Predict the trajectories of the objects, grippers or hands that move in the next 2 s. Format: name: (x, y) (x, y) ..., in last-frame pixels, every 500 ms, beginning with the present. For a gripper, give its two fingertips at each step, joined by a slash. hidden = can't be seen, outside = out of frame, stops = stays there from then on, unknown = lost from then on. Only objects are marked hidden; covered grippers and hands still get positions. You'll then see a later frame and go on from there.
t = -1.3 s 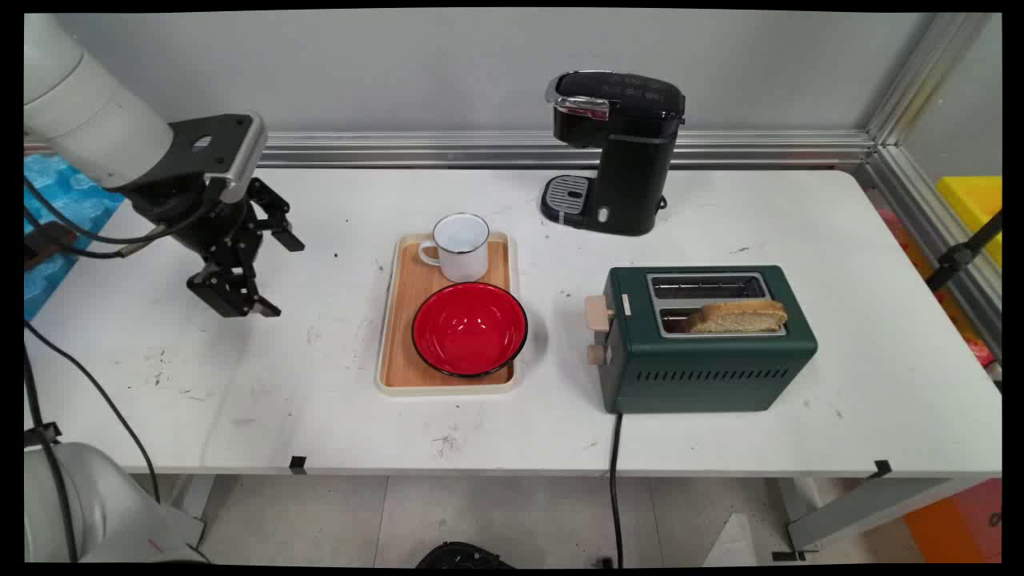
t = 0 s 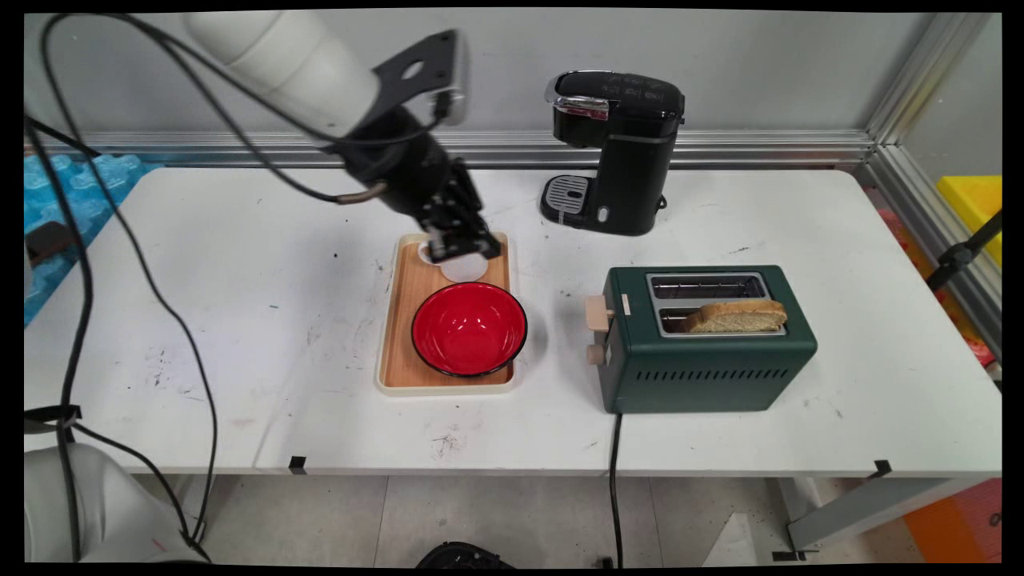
robot gripper: (493, 256)/(496, 250) (553, 265)/(557, 259) (584, 284)/(590, 278) (597, 301)/(603, 294) (603, 314)/(608, 307)

